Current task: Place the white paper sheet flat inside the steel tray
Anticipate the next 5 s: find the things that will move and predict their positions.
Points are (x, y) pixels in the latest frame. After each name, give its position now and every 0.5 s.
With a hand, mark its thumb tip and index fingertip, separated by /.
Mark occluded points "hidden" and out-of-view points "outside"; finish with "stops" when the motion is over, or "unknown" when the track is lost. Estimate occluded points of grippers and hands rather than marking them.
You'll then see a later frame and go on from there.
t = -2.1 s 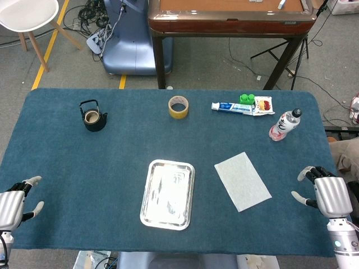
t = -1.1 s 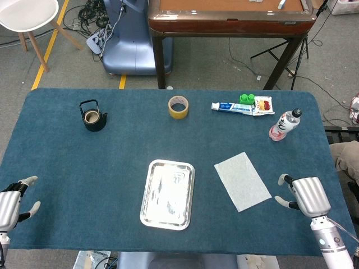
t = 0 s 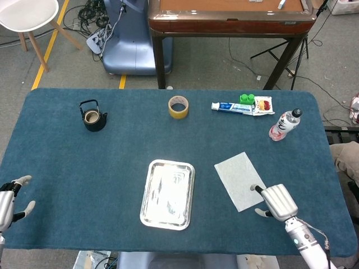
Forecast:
white paper sheet: (242, 182) (242, 182) (242, 182) (242, 182) (242, 181) (241, 179) (239, 175) (239, 173) (235, 170) (221, 166) (203, 165)
left robot hand: (34, 202)/(31, 177) (31, 202)/(27, 177) (30, 202)/(26, 177) (29, 202)/(25, 177) (28, 202)/(25, 178) (28, 202)/(25, 178) (28, 202)/(24, 178) (27, 202)/(23, 178) (26, 202)/(21, 177) (25, 202)/(21, 178) (22, 202)/(18, 178)
right robot hand: (255, 210)/(252, 189) (251, 211)/(246, 191) (250, 211)/(245, 191) (247, 210)/(243, 191) (246, 208)/(242, 189) (244, 205)/(240, 187) (242, 198)/(239, 186) (241, 194)/(239, 187) (238, 187)/(236, 181) (226, 176)/(224, 170) (210, 170)/(208, 165)

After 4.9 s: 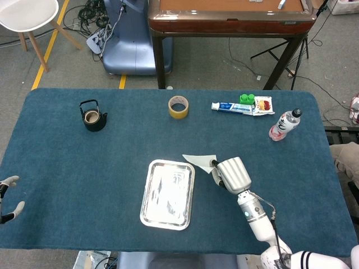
white paper sheet: (206, 165) (190, 165) (179, 168) (176, 171) (173, 172) (171, 173) (171, 173) (170, 177) (170, 178) (170, 178) (170, 188)
right robot hand: (213, 170)/(211, 165) (197, 170)/(196, 164) (188, 171)/(186, 166) (186, 174)/(184, 169) (183, 174)/(183, 168) (182, 178)/(181, 165) (181, 182)/(179, 164) (182, 187)/(178, 163) (179, 188)/(175, 163) stops

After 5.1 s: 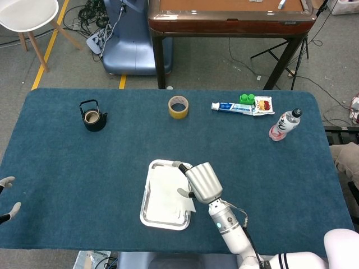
left robot hand: (20, 203)/(15, 178) (19, 203)/(14, 178) (19, 203)/(13, 178) (17, 203)/(13, 180) (14, 203)/(10, 185) (9, 204)/(5, 190) (4, 204)/(0, 195) (2, 203)/(0, 196) (1, 203)/(0, 196) (1, 203)/(0, 196) (5, 203)/(2, 194)
right robot hand: (178, 189)/(173, 165) (182, 188)/(177, 164) (190, 177)/(184, 164) (191, 174)/(185, 165) (187, 175)/(181, 166) (182, 174)/(176, 167) (180, 174)/(174, 166) (179, 173)/(173, 166) (180, 173)/(174, 166) (181, 174)/(175, 166) (194, 173)/(189, 164)

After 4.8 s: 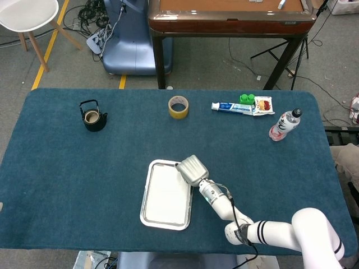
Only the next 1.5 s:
left robot hand: (2, 203)/(0, 196) (9, 203)/(6, 191) (19, 203)/(16, 187) (27, 203)/(25, 184)
right robot hand: (182, 173)/(176, 165) (213, 172)/(209, 163) (250, 180)/(249, 168) (277, 193)/(281, 177)

